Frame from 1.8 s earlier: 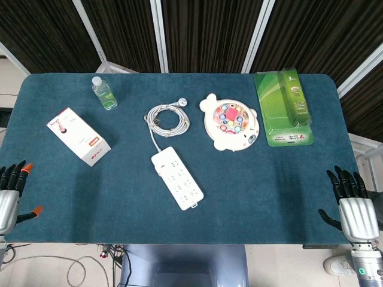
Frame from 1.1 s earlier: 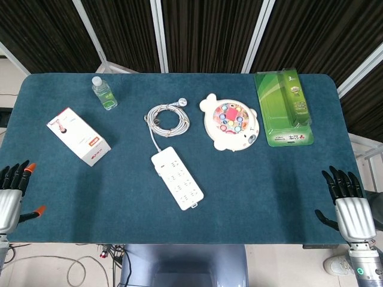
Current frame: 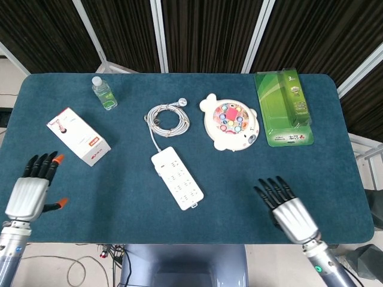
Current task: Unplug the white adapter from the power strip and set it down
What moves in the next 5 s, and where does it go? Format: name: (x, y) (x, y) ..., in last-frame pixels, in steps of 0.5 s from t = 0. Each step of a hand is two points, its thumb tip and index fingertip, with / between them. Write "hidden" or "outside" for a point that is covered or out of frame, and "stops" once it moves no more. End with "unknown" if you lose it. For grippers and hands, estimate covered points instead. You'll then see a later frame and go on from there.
left robot hand: (67, 199)/(63, 155) (105, 187)/(113, 142) (129, 184)/(142, 140) (137, 182)/(151, 141) (138, 179)/(154, 140) (141, 184)/(159, 146) (149, 185)/(166, 150) (155, 185)/(171, 154) (157, 185)/(172, 156) (159, 184)/(172, 158) (158, 182)/(169, 158)
right robot hand: (272, 220)/(254, 187) (227, 222)/(209, 200) (206, 216)/(188, 198) (193, 217)/(175, 200) (190, 217)/(172, 201) (192, 215)/(174, 197) (193, 216)/(176, 200) (193, 216)/(177, 202) stops

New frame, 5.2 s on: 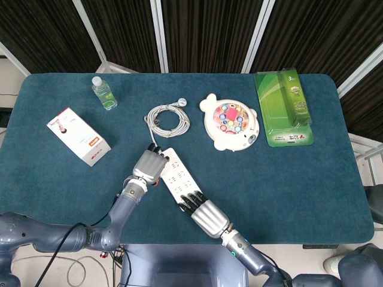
white adapter: (161, 169) hidden hidden hidden (166, 169) (167, 169) (169, 169) (169, 169) (169, 168) (169, 168) (181, 169)
left robot hand: (158, 182)/(169, 158) (162, 181)/(171, 158) (164, 180)/(172, 158) (165, 180)/(173, 158) (166, 179)/(175, 158) (167, 178)/(176, 157) (169, 177)/(179, 157) (170, 177)/(180, 157) (169, 177)/(179, 157) (170, 176)/(180, 157) (175, 177)/(184, 159)
right robot hand: (195, 218)/(178, 204) (196, 218)/(180, 204) (197, 218)/(180, 204) (197, 218)/(180, 204) (196, 219)/(180, 205) (195, 220)/(182, 208) (194, 220)/(181, 207) (193, 221)/(180, 207) (191, 224)/(178, 210) stops

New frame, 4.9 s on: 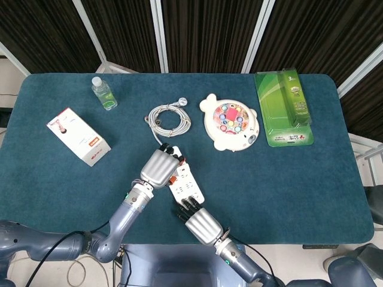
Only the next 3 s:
white adapter: (181, 170) (182, 164) (170, 164) (156, 169) (154, 176) (152, 182) (151, 183)
left robot hand: (175, 178)/(184, 160) (175, 173)/(184, 154) (171, 173)/(177, 154) (151, 175)/(158, 154) (131, 176)/(141, 146) (110, 178)/(113, 143) (66, 199)/(58, 159)
right robot hand: (190, 224)/(177, 212) (190, 224)/(178, 212) (194, 213)/(178, 194) (211, 199)/(197, 176) (230, 188)/(216, 160) (262, 184)/(255, 152) (302, 199)/(307, 162)

